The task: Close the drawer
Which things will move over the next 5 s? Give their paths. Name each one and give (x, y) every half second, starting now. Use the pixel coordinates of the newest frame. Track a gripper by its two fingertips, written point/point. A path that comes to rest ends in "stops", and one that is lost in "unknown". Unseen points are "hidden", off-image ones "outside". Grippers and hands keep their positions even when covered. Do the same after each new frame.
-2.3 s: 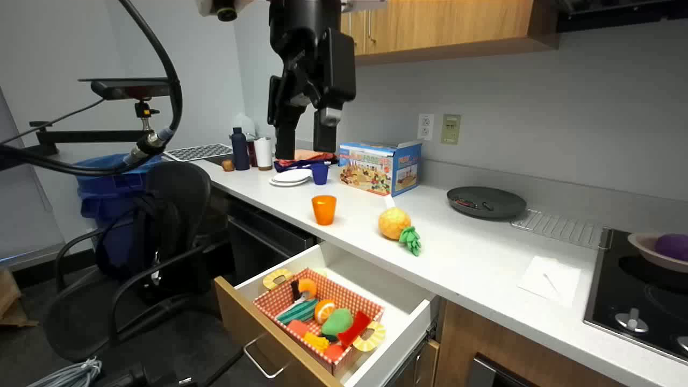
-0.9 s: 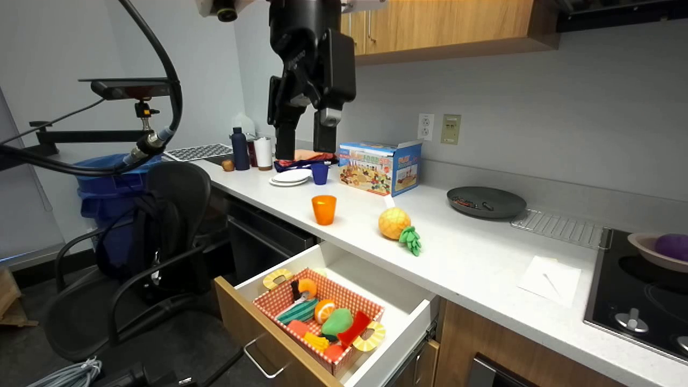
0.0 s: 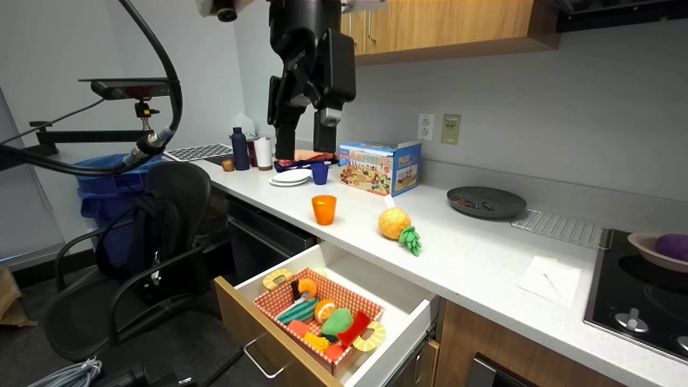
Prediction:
gripper: (325, 151)/(289, 160) (325, 151)/(289, 160) (325, 151)/(289, 160) (325, 151)/(289, 160) (349, 131)/(307, 146) (439, 72)/(375, 101) (437, 72)/(373, 101) (399, 134)/(347, 146) (316, 204)/(279, 197) (259, 266)/(228, 248) (226, 313)/(202, 289)

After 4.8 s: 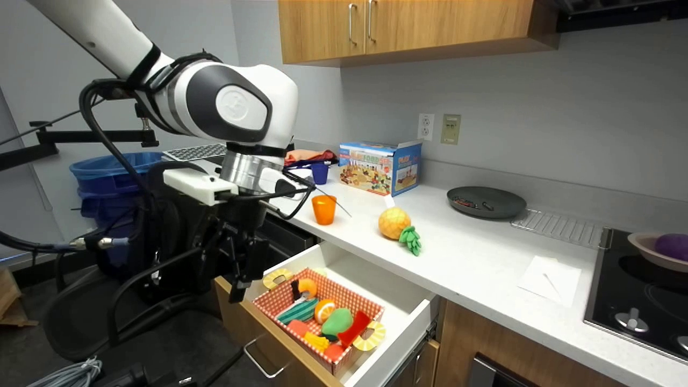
wooden drawer with metal handle: (327, 320) (327, 320) (327, 320) (327, 320) (329, 320) (331, 319) (336, 317) (348, 312) (359, 306) (366, 300) (373, 295)
gripper: (236, 299)/(209, 277) (217, 327)/(196, 302) (217, 329)/(195, 304) (216, 363)/(194, 335) (233, 377)/(213, 348) (253, 367)/(233, 339) (273, 347)/(255, 321) (297, 323)/(282, 299) (322, 303)/(309, 281) (338, 288)/(328, 268) (350, 281)/(340, 261)

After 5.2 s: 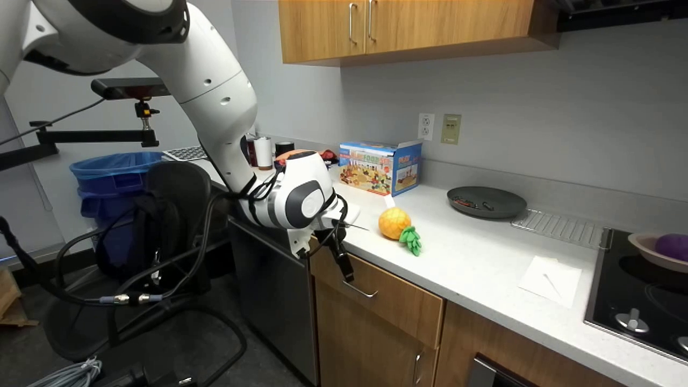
gripper: (350, 280)/(341, 261) (349, 278)/(340, 260) (337, 285)/(322, 272) (337, 285)/(321, 273) (346, 287)/(330, 273) (356, 285)/(341, 269) (356, 285)/(342, 269) (368, 271)/(349, 259) (372, 254)/(350, 242) (359, 250)/(337, 236) (357, 251)/(335, 237)

